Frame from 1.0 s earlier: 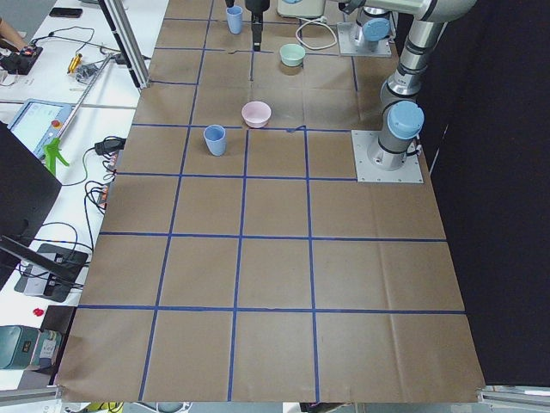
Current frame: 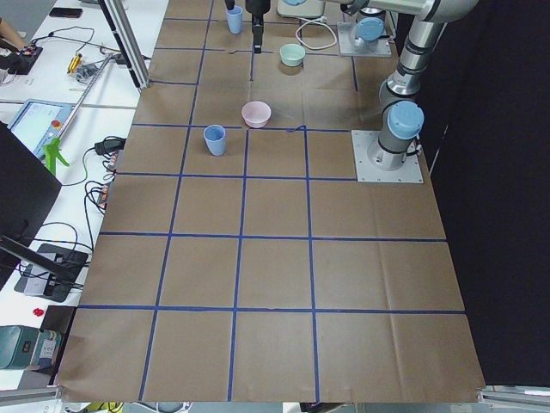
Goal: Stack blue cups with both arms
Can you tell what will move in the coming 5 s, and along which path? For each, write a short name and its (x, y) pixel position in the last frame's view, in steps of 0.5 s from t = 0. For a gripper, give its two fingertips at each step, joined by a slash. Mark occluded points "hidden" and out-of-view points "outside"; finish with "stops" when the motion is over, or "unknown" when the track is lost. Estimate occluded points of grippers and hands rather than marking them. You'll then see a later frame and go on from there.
blue cup: (215, 140) (215, 140) (215, 140) (215, 140) (215, 140) (215, 132) (215, 123) (218, 110) (223, 92) (229, 76) (227, 75)
blue cup: (235, 20) hidden hidden hidden (235, 20) (233, 13) (232, 6) (231, 2) hidden hidden hidden
right gripper: (258, 53)/(258, 47) (246, 74)/(246, 68) (234, 94)/(235, 88) (224, 115)/(225, 109) (214, 135)/(215, 130) (214, 129)/(214, 124) (214, 118)/(215, 114) (218, 104)/(218, 101) (224, 86)/(224, 84) (229, 69)/(229, 67) (227, 63)/(227, 58)

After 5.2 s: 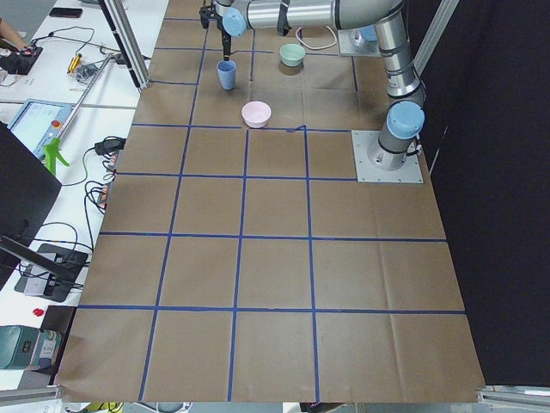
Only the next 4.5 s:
blue cup: hidden hidden (215, 15) (218, 30) (222, 45) (225, 58) (226, 63) stops
right gripper: (227, 61)/(227, 56) (238, 57)/(238, 52) (249, 53)/(249, 48) (254, 52)/(254, 47) (258, 52)/(258, 46) stops
left gripper: outside outside (219, 9)/(221, 5) (221, 22)/(223, 19) (224, 37)/(226, 33) (225, 48)/(228, 44) (222, 45)/(227, 39) (221, 30)/(227, 21) (228, 18)/(231, 11) (234, 7)/(235, 2)

